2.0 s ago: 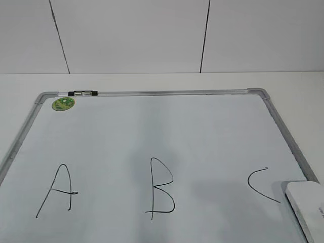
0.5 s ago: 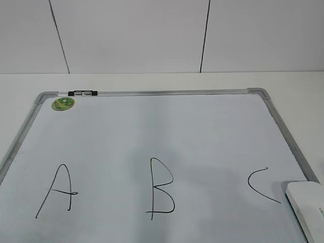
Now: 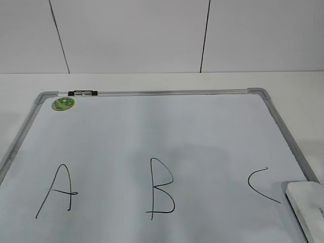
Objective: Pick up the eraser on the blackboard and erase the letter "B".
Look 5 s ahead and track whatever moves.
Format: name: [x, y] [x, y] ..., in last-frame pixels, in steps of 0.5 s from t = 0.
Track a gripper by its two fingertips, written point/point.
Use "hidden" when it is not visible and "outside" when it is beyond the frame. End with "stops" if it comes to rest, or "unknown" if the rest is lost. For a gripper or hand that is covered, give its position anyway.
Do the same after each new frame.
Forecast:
robot's left gripper: outside outside [7, 135]/[18, 136] [11, 133]/[23, 134] [14, 140]/[24, 140] [20, 140]/[20, 140] stops
robot's right gripper: outside outside outside outside outside outside outside [323, 215]/outside [310, 215]/outside [303, 220]/outside [302, 228]/outside

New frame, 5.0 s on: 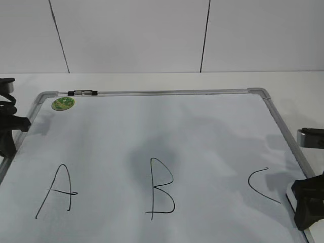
white eraser: [317, 215] [321, 210] [314, 191] [279, 187] [243, 183] [210, 182] [188, 190] [168, 197] [149, 205] [168, 184] [190, 160]
robot's right gripper: [302, 228]/outside [308, 220]/outside [300, 196]/outside [237, 178]/[269, 173] [201, 182]/[229, 176] [195, 183]/[223, 177] [162, 202]/[190, 190] [121, 219]/[151, 202] [133, 212]/[161, 196] [168, 177]/[193, 169] [186, 160]/[211, 155]

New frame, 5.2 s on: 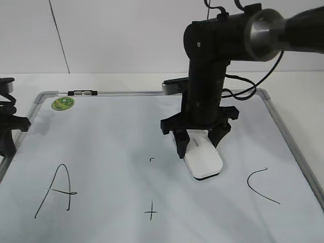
white eraser: [197, 152] [169, 157] [127, 186] [176, 148] [185, 137] [187, 161] [183, 192] [181, 194] [148, 222] [139, 224] [177, 187]
robot's right gripper: [184, 154]/[209, 148] [158, 164]/[181, 152] [108, 199]/[135, 182] [162, 154]/[186, 147] [169, 139]/[192, 132] [172, 175]/[197, 161] [166, 202]/[191, 186] [165, 207]/[189, 190] [130, 241]/[156, 217] outside/[148, 227] [165, 194]/[190, 178]

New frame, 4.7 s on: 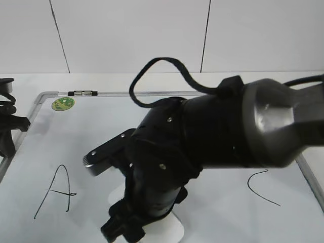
white eraser: [146, 215] [186, 180] [203, 176] [255, 158] [294, 145] [287, 139] [282, 144] stops
robot's right gripper: [136, 234]/[162, 209] [176, 183]/[200, 171] [182, 179]/[208, 170] [239, 155]/[267, 152] [275, 145]/[303, 144] [270, 139]/[297, 137] [266, 144]/[292, 142] [266, 145]/[292, 142] [266, 145]/[292, 142] [264, 145]/[296, 143] [272, 114]/[300, 113]

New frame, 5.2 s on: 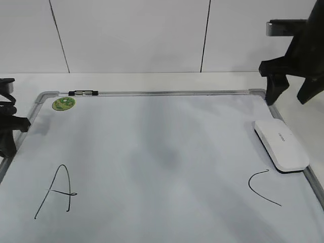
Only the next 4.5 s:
robot's left gripper: [19, 141]/[24, 141] [9, 130]/[20, 130] outside outside outside stops
robot's right gripper: [271, 101]/[299, 100] [264, 93]/[292, 94] [299, 68]/outside outside outside stops

